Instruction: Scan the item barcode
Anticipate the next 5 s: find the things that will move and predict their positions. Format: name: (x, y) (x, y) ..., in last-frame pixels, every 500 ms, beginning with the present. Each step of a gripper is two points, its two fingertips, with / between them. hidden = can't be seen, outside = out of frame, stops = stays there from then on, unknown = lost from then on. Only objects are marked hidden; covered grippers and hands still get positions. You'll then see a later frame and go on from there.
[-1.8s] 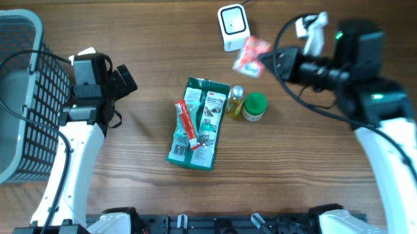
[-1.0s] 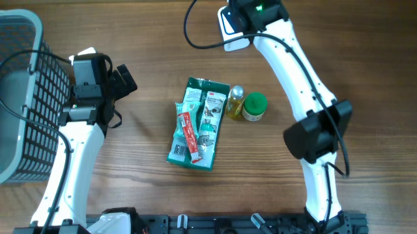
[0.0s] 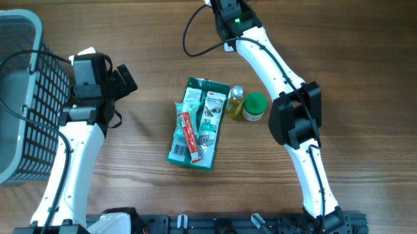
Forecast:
small red tissue pack: hidden (323, 58) (314, 103) (314, 103) hidden (313, 103) (313, 103) (313, 103) (313, 103) (313, 103) hidden
yellow bottle with silver cap: (235, 102) (235, 102) (235, 102) (235, 102) (235, 102) (235, 102) (235, 102) (231, 103) (223, 105) (216, 107) (216, 107)
light teal packet: (186, 120) (186, 120) (186, 120) (186, 120) (186, 120) (186, 120) (186, 120) (184, 121) (180, 122) (177, 123) (177, 123)
green 3M gloves package: (198, 124) (198, 124) (198, 124) (198, 124) (198, 124) (198, 124) (198, 124) (196, 123) (192, 123) stops
robot's right gripper: (239, 14)/(239, 13) (314, 20)/(316, 20) (313, 102)/(336, 105) (306, 70)/(324, 76) (229, 80)/(254, 84) (223, 88)/(248, 91) (225, 90)/(245, 93) (224, 93)/(240, 95) (204, 97)/(227, 98) (245, 85)/(279, 91) (239, 97)/(269, 102)

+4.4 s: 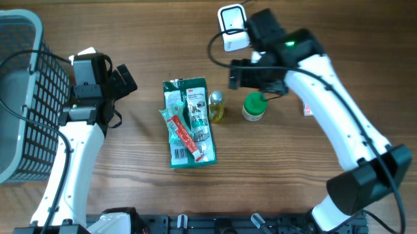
jar with green lid: (255, 106) (255, 106) (255, 106) (255, 106) (255, 106) (254, 106) (254, 107) (253, 107) (253, 107) (257, 108) (263, 109)
robot's right gripper: (234, 84)/(268, 88) (240, 97)/(270, 101) (240, 102)/(270, 107) (241, 104)/(271, 108) (241, 104)/(270, 108) (240, 102)/(270, 107) (240, 107)/(269, 111) (240, 107)/(269, 111) (239, 105)/(268, 110) (239, 104)/(265, 106) (252, 109)/(277, 109)

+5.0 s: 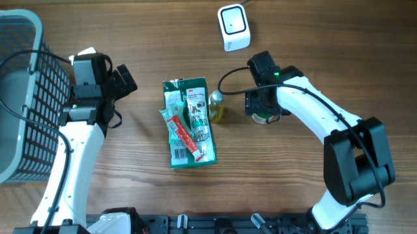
jar with green lid: (263, 109) (263, 110) (265, 112) (272, 103) (281, 79) (287, 15) hidden hidden hidden hidden (304, 99)
robot's right gripper: (252, 109)/(277, 109) (252, 109)/(274, 109) (254, 113)/(273, 112) (246, 90)/(257, 106) (277, 69)/(296, 77) outside outside outside (225, 1)/(241, 3) (286, 4)/(306, 11) (280, 94)/(298, 99)

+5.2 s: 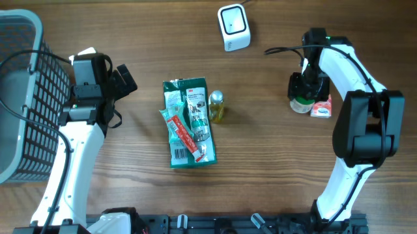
robot's right gripper: (292, 99)/(312, 102) (292, 93)/(317, 97) (253, 62)/(278, 64) (201, 89)/(225, 91) (210, 100)/(228, 104) (209, 98)/(225, 101) (207, 101)/(232, 91) (200, 98)/(230, 90) (198, 95)/(229, 89) (207, 100)/(231, 97) (214, 101)/(228, 100)

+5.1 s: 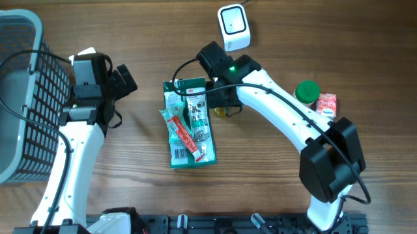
yellow bottle with silver cap: (221, 101) (221, 101) (221, 98) (220, 88) (206, 95) (217, 85) (236, 52) (240, 9) (241, 10) (243, 9) (267, 38)
robot's right gripper: (214, 101)/(228, 100) (214, 101)/(228, 100) (211, 99)/(228, 98) (213, 87)/(224, 85) (215, 89)/(220, 88) (215, 90)/(221, 87) (249, 15)/(266, 9) (227, 14)/(236, 3) (229, 17)/(237, 7) (230, 13)/(240, 4) (278, 72)/(293, 70)

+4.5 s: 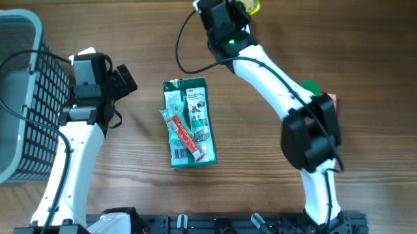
yellow bottle with silver cap: (243, 9) (267, 38) (290, 62) (311, 66) (324, 69) hidden (324, 69) stops
robot's right gripper: (230, 13)/(240, 4) (278, 72)/(293, 70) (292, 52)/(306, 53) (312, 61)/(336, 69) (312, 38)/(338, 41) (207, 133)/(217, 124) (192, 156)/(199, 144) (194, 157)/(198, 148) (194, 160)/(201, 147) (193, 152)/(200, 138) (198, 144)/(204, 137)

